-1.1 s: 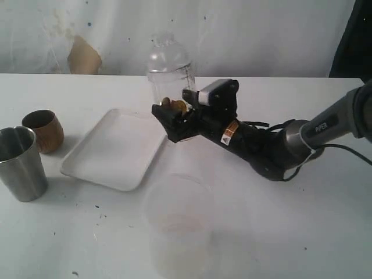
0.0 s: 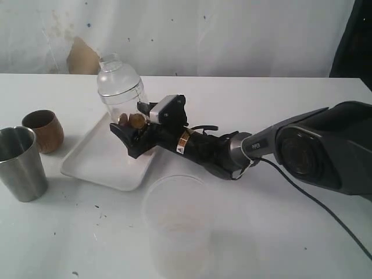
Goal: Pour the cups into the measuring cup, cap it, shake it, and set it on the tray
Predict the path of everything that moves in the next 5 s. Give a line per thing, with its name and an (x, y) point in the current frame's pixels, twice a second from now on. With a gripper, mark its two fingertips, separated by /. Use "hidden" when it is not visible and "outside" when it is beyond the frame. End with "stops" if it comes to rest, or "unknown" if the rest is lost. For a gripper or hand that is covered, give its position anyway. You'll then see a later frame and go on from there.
clear plastic shaker measuring cup with lid: (125, 103) (123, 103) (122, 109) stops
robot's right gripper: (115, 128)/(139, 108) (113, 130)/(138, 111) (108, 144)/(130, 122) (113, 151)/(137, 129) (115, 156)/(141, 131) (122, 140)/(150, 119) (180, 120)/(200, 115) (273, 121)/(273, 121) outside (362, 81)/(362, 81) outside

